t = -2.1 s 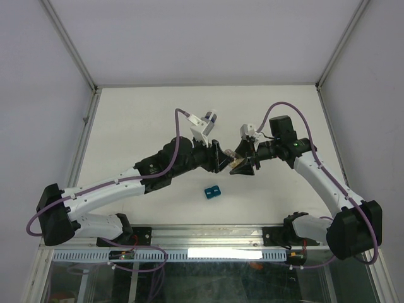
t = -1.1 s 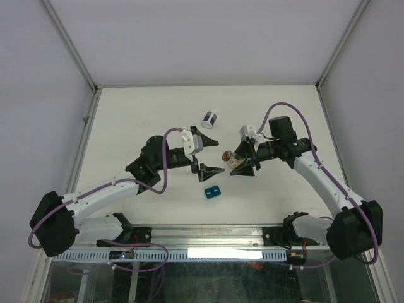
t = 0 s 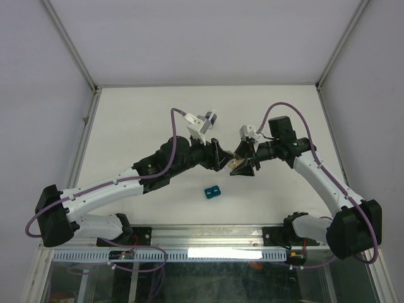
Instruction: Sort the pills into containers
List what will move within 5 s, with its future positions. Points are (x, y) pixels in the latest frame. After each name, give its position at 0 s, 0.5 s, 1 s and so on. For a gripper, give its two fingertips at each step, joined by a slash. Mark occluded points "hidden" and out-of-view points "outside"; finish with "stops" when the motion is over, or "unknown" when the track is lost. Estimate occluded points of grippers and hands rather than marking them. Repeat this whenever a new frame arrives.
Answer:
robot's left gripper: (221, 149)/(233, 155) (227, 153)/(234, 157) (230, 156)/(234, 164) (229, 146)/(229, 174) (218, 149)/(225, 168) (223, 152)/(235, 162) (227, 153)/(233, 159) (227, 155)/(228, 165) (219, 141)/(222, 168) (213, 149)/(220, 163) (222, 150)/(233, 157)

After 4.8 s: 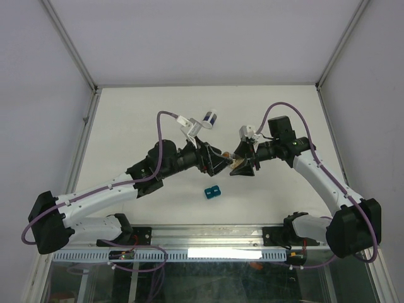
clear pill bottle with orange pills: (232, 160) (232, 160) (232, 161) (232, 161) (232, 161) (232, 160) (230, 160) (199, 144) (167, 124) (162, 124) (162, 124)
robot's left gripper: (221, 151)/(232, 159) (225, 153)/(232, 157) (228, 156)/(233, 162) (213, 139)/(223, 163) (221, 148)/(230, 158) (228, 153)/(235, 161) (228, 156)/(232, 161) (191, 133)/(198, 135) (160, 119)/(167, 119) (152, 119)/(169, 119) (189, 133)/(203, 143)
robot's right gripper: (230, 172)/(228, 161) (230, 172)/(228, 161) (230, 173)/(228, 162) (230, 173)/(228, 162) (230, 173)/(228, 162) (230, 173)/(228, 162) (230, 178)/(227, 157) (233, 165)/(234, 144) (233, 161)/(236, 142) (234, 158)/(238, 140) (246, 142)/(256, 134)

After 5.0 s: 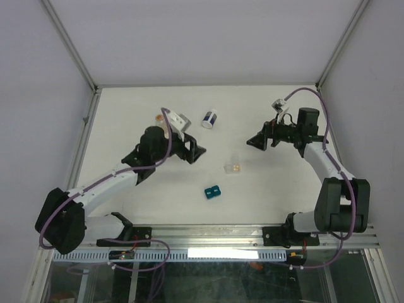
robot's left gripper: (192, 138)/(205, 149) (217, 162)/(221, 179) (225, 160)/(229, 177) (227, 162)/(230, 176) (229, 164)/(230, 172) (229, 164)/(231, 172) (229, 164)/(231, 171) (229, 164)/(231, 171) (229, 164)/(231, 171) (229, 164)/(231, 171) (228, 161)/(232, 174)
robot's right gripper: (247, 142)/(257, 134) (250, 142)/(251, 142) (246, 148)/(246, 148) (241, 152)/(242, 151) (239, 154)/(239, 154) (237, 156)/(238, 156) (238, 163)/(238, 163) (237, 156)/(237, 156) (237, 160)/(237, 160) (236, 166)/(236, 166) (238, 158)/(240, 156)

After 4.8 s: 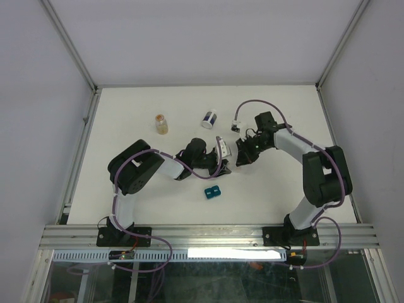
small clear pill box: (234, 167) (234, 167) (234, 167) (234, 167) (234, 167) (234, 167) (234, 167) (234, 167) hidden (267, 128) (267, 128)
robot's left gripper: (229, 164)/(231, 172) (227, 154)/(234, 169) (210, 152)/(219, 164) (195, 151)/(206, 162) (189, 153)/(201, 160) (186, 154)/(200, 160) (184, 153)/(197, 161) (183, 155)/(197, 163) (184, 157)/(197, 165) (185, 158)/(198, 166) (182, 149)/(196, 158)
robot's right gripper: (237, 164)/(237, 164) (242, 155)/(244, 151) (243, 156)/(248, 142) (243, 164)/(246, 141) (242, 174)/(243, 150) (235, 183)/(232, 162) (235, 176)/(233, 157) (233, 174)/(233, 164) (246, 150)/(249, 143) (261, 131)/(272, 123) (266, 114)/(284, 101)

